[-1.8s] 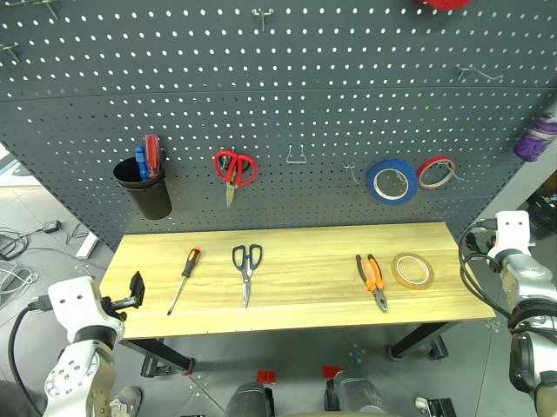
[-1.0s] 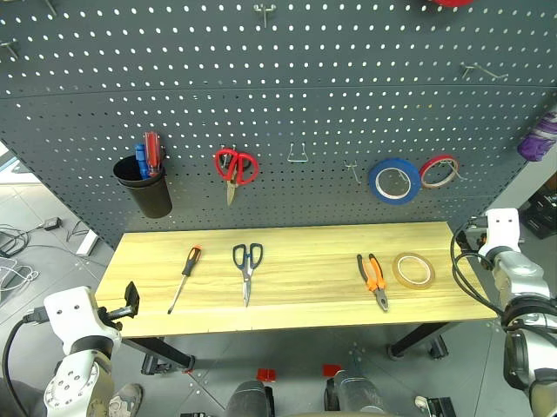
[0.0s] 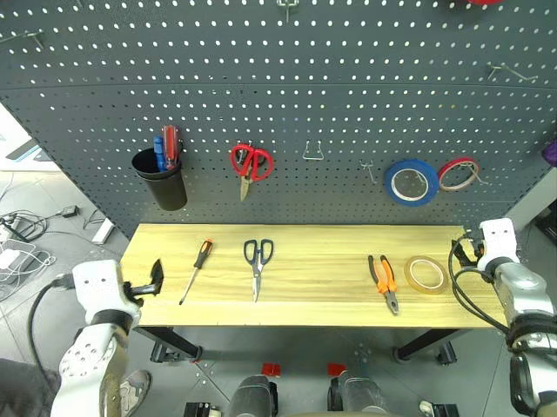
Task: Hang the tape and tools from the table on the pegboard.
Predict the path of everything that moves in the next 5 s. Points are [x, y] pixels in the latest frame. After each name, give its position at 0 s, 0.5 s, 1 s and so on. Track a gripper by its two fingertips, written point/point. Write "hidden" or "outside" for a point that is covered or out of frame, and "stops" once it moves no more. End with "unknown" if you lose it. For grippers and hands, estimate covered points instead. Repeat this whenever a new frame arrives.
yellow tape roll: [426, 275] [414, 252] [413, 238] [417, 241] [421, 239] [391, 192] [364, 154] [357, 148] [355, 141] [350, 141] [347, 142]
orange-handled pliers: [385, 283] [373, 264] [372, 255] [375, 256] [382, 257] [378, 255] [376, 254] [374, 253] [373, 251] [370, 249] [363, 250]
blue-handled scissors: [258, 266] [241, 256] [234, 248] [238, 247] [244, 244] [241, 244] [238, 244] [238, 244] [237, 243] [234, 243] [232, 244]
black and orange screwdriver: [198, 268] [177, 262] [166, 255] [171, 253] [178, 249] [174, 249] [171, 250] [171, 250] [169, 250] [166, 251] [164, 252]
left gripper: [113, 264]/[159, 259] [225, 241]/[266, 262] [278, 246]/[294, 281] [271, 251]/[289, 287] [268, 251]/[287, 287] [260, 241]/[280, 276] [254, 230]/[276, 264] [255, 247]/[272, 286] [258, 269]/[270, 313] [261, 271]/[273, 316] [240, 261]/[257, 302]
right gripper: [453, 240]/[490, 236] [418, 275]/[453, 256] [393, 257]/[426, 244] [400, 254]/[424, 245] [408, 252]/[419, 246] [373, 212]/[383, 205] [343, 180]/[352, 171] [351, 227]/[380, 213] [361, 258]/[398, 248] [361, 256]/[386, 252] [357, 257]/[372, 255]

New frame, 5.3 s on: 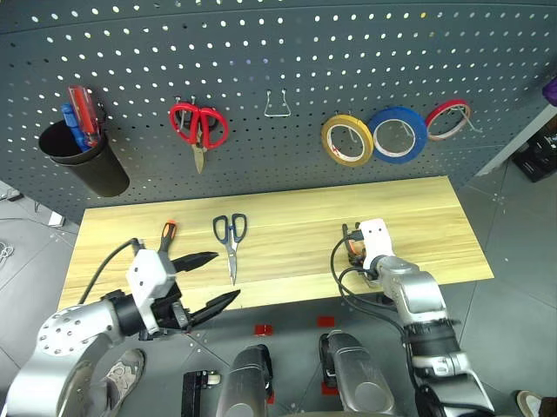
yellow tape roll: [347, 141] [348, 138] [349, 138] [349, 138] [350, 137] [350, 138] [352, 138] [353, 137] [353, 137] [355, 134] [356, 133]
orange-handled pliers: [358, 251] [288, 142] [275, 62] [269, 50] [269, 65] [277, 79] [284, 89] [286, 89] [287, 88] [288, 84] [289, 83]
left gripper: [219, 254]/[241, 290] [179, 229]/[207, 262] [189, 210]/[218, 243] [199, 205]/[228, 237] [201, 203]/[230, 236] [201, 204]/[230, 235] [195, 223]/[229, 244] [181, 273]/[226, 273] [202, 247]/[238, 246] [216, 243]/[236, 242] [223, 245]/[230, 245]
right gripper: [354, 259]/[365, 257] [286, 161]/[297, 157] [272, 90]/[285, 87] [265, 79]/[278, 76] [265, 92]/[279, 89] [268, 102]/[285, 99] [267, 167]/[300, 154] [277, 277]/[292, 244] [273, 301]/[284, 262] [273, 296]/[285, 257] [278, 288]/[290, 251]

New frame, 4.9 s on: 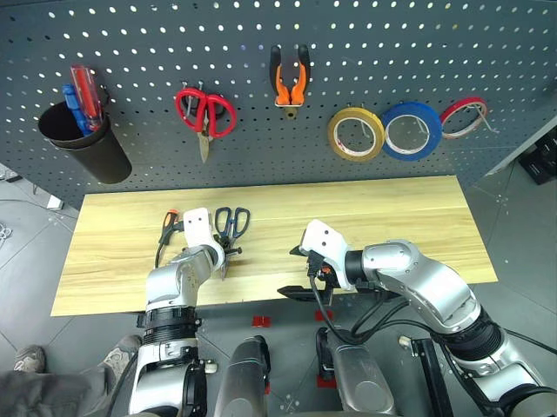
yellow tape roll: [356, 134] [357, 132] [358, 131] [357, 131] [358, 131] [356, 131] [356, 127] [361, 120] [362, 115] stops
orange-handled pliers: [290, 83] [288, 81] [289, 81] [287, 80] [289, 81] [286, 81] [286, 74] [288, 64] [287, 57] [280, 56] [282, 55]
blue-handled scissors: [229, 239] [232, 239] [213, 203] [180, 149] [196, 147] [199, 136] [200, 119] [196, 113] [198, 109] [185, 110] [190, 109]
black and orange screwdriver: [164, 245] [162, 245] [162, 244] hidden hidden hidden hidden hidden [159, 236] [162, 249] [161, 149]
left gripper: [223, 244]/[229, 244] [222, 241]/[230, 243] [199, 204]/[210, 207] [167, 154]/[178, 157] [184, 155]/[194, 158] [175, 162]/[202, 165] [161, 190]/[200, 192] [151, 211]/[187, 213] [155, 223]/[170, 225] [158, 239]/[171, 241] [155, 140]/[173, 145]
right gripper: [277, 290]/[289, 252] [283, 283]/[297, 246] [289, 272]/[304, 234] [281, 234]/[303, 200] [274, 199]/[301, 164] [268, 194]/[296, 157] [252, 215]/[278, 178] [231, 239]/[256, 205] [221, 254]/[245, 222] [240, 244]/[261, 203] [248, 240]/[263, 189]

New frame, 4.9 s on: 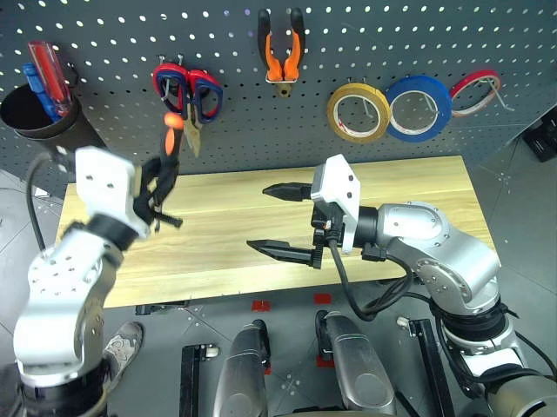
yellow tape roll: [359, 113] [359, 112] [363, 114] [362, 124] [358, 131] [359, 132] [359, 132] [359, 132] [360, 133] [355, 137] [357, 142]
orange-handled pliers: [282, 55] [282, 55] [290, 55] [293, 67] [294, 78] [294, 81] [295, 81] [296, 82] [296, 82] [293, 89] [298, 96]
blue-handled scissors: [190, 109] [193, 109] [199, 107] [202, 114] [205, 121] [211, 123] [213, 123] [213, 123] [212, 124] [214, 129] [218, 133]
black and orange screwdriver: [167, 165] [137, 85] [99, 67] [19, 44] hidden [12, 24] [17, 35] [36, 59] [80, 93] [110, 112] [120, 116]
left gripper: [162, 157]/[178, 162] [129, 70]/[152, 79] [89, 52]/[116, 64] [16, 10]/[33, 13] [0, 0]/[3, 0] [0, 0]/[17, 1] [0, 0]/[13, 5] [10, 28]/[38, 32] [7, 24]/[50, 20] [98, 103]/[169, 110] [138, 209]/[185, 208]
right gripper: [246, 242]/[262, 191] [255, 235]/[267, 182] [250, 193]/[266, 133] [243, 187]/[259, 125] [234, 189]/[251, 125] [226, 189]/[244, 126] [225, 189]/[244, 130] [227, 190]/[246, 133] [232, 191]/[251, 136] [261, 200]/[282, 152] [311, 224]/[336, 199]

